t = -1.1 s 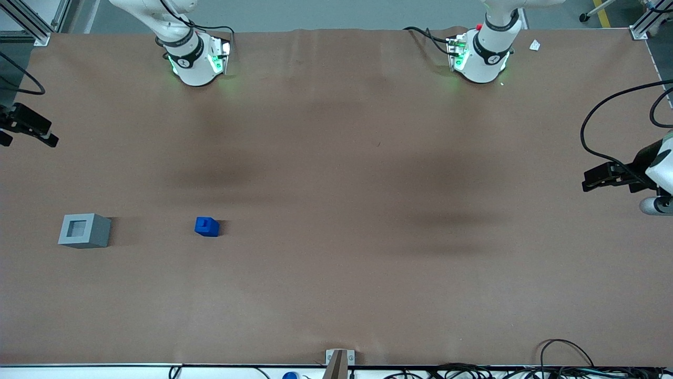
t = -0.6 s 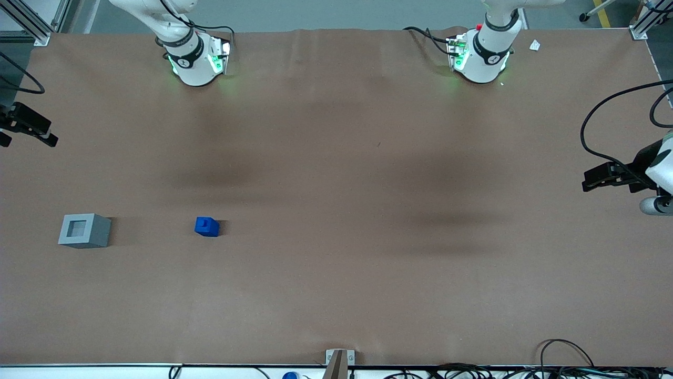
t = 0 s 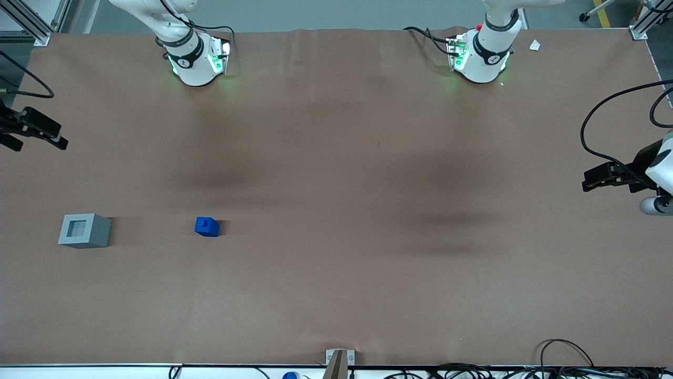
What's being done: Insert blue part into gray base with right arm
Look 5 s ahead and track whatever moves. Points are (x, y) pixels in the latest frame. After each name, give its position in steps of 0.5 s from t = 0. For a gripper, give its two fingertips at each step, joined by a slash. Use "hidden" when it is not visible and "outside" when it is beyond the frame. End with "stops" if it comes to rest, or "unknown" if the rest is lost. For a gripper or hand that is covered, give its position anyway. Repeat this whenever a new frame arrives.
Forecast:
blue block part: (207, 226) (207, 226) (207, 226) (207, 226) (207, 226) (207, 226) (193, 229) (164, 234) (134, 239) (98, 237) (69, 230)
gripper: (25, 149)/(66, 147) (79, 178)/(116, 178) (134, 211)/(167, 212) (176, 229)/(205, 230) (186, 229)/(214, 229) (194, 227)/(215, 228) (198, 227)/(213, 228) (168, 232)/(184, 234) (123, 239)/(139, 241) (85, 237)/(102, 238) (54, 232)/(70, 232)

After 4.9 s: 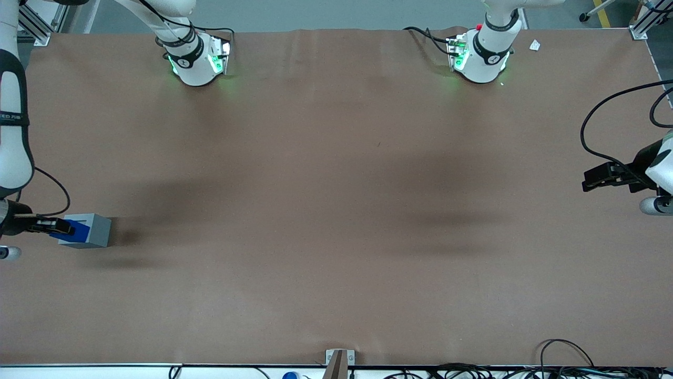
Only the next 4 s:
gripper: (57, 232)/(74, 232) (48, 229)/(64, 229) (48, 228)/(64, 228) (54, 227)/(69, 226) (54, 227)/(70, 226) (58, 227)/(74, 227) (54, 228)/(75, 227) (31, 229)/(64, 227) (33, 216)/(70, 213)

